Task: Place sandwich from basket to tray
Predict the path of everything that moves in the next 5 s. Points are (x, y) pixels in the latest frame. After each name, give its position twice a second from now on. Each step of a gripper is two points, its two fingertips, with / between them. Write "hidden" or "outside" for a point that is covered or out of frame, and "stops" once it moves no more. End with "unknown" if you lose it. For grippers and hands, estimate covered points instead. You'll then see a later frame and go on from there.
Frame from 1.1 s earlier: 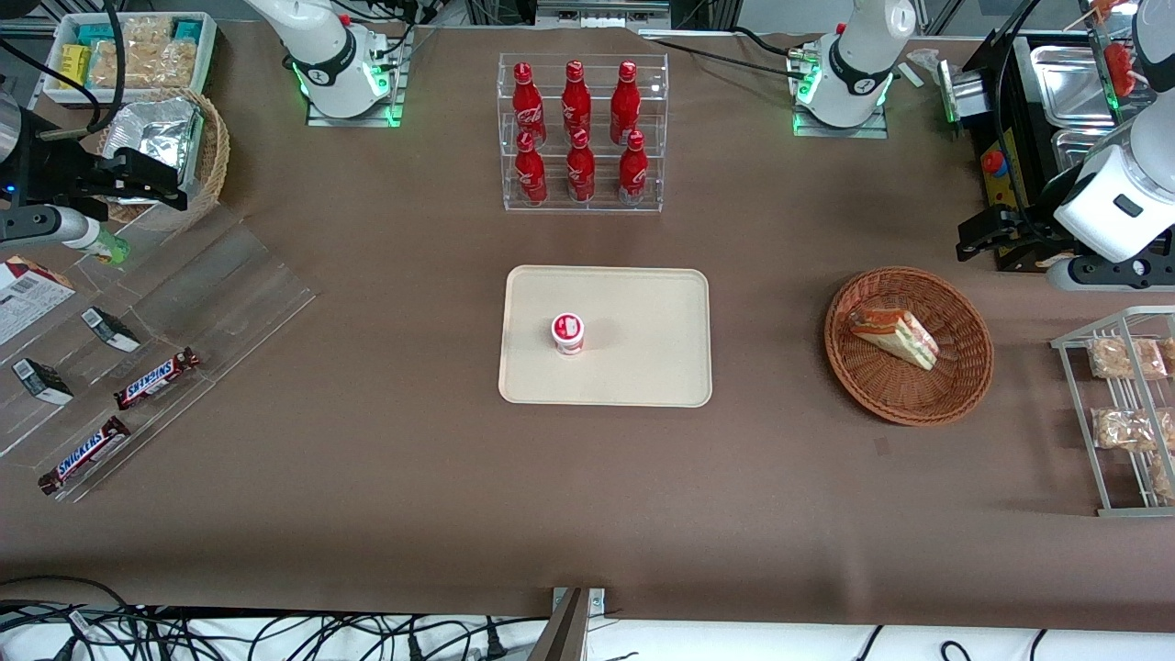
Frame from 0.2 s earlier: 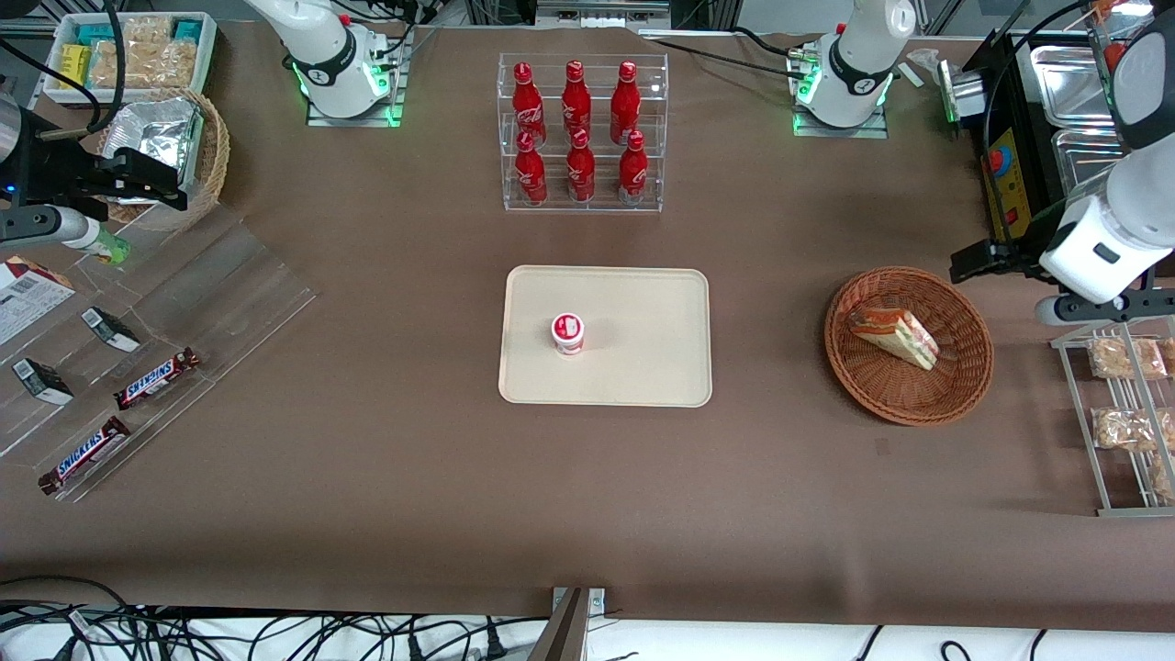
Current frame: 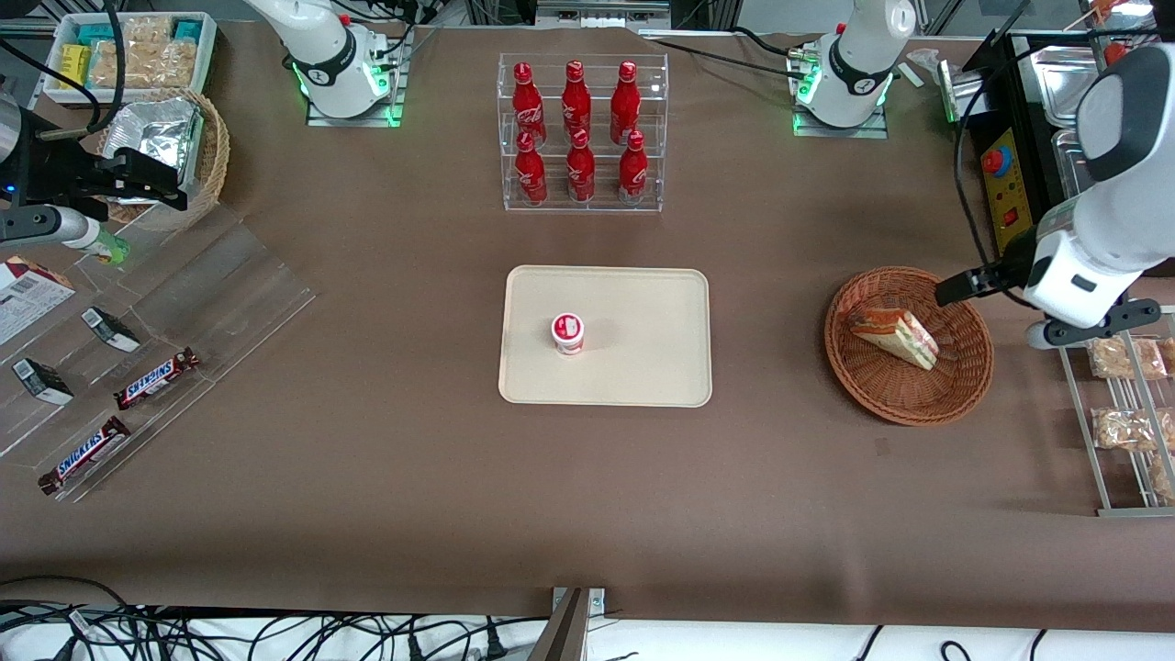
wrapped triangular sandwich: (896, 336) (896, 336) (896, 336) (896, 336) (896, 336) (896, 336) (909, 335) (913, 324) (852, 309) (761, 299) (700, 307)
gripper: (941, 299)/(1003, 283) (915, 331)/(957, 295) (911, 344)/(935, 302) (900, 347)/(917, 306) (894, 355)/(909, 316) (894, 354)/(906, 322) (906, 344)/(912, 330) (929, 328)/(936, 320) (842, 303)/(853, 300) (748, 279)/(760, 279) (689, 290)/(700, 291)

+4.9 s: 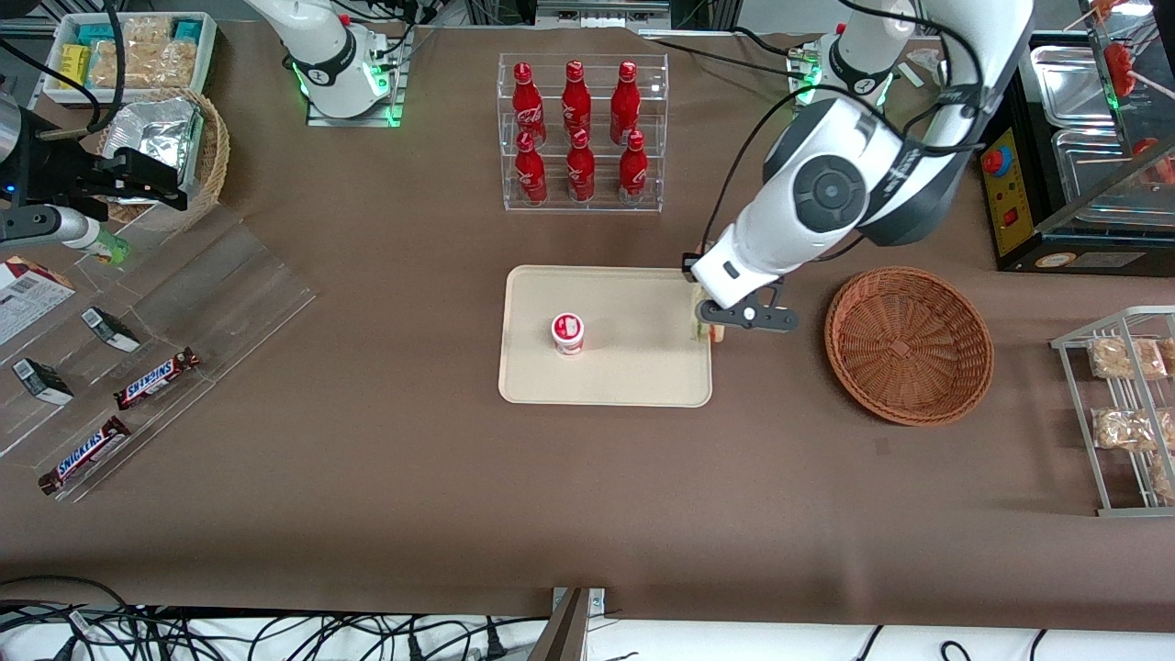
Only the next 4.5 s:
wrapped triangular sandwich: (709, 303) (679, 316) (666, 320) stops
gripper: (703, 284)/(714, 286) (665, 304)/(676, 304) (658, 313)/(668, 313) (645, 312)/(669, 313) (638, 326)/(688, 324) (716, 331)/(773, 311) (764, 307)/(822, 278) (846, 317)/(906, 287) (960, 275)/(1030, 261) (969, 251)/(1046, 261)

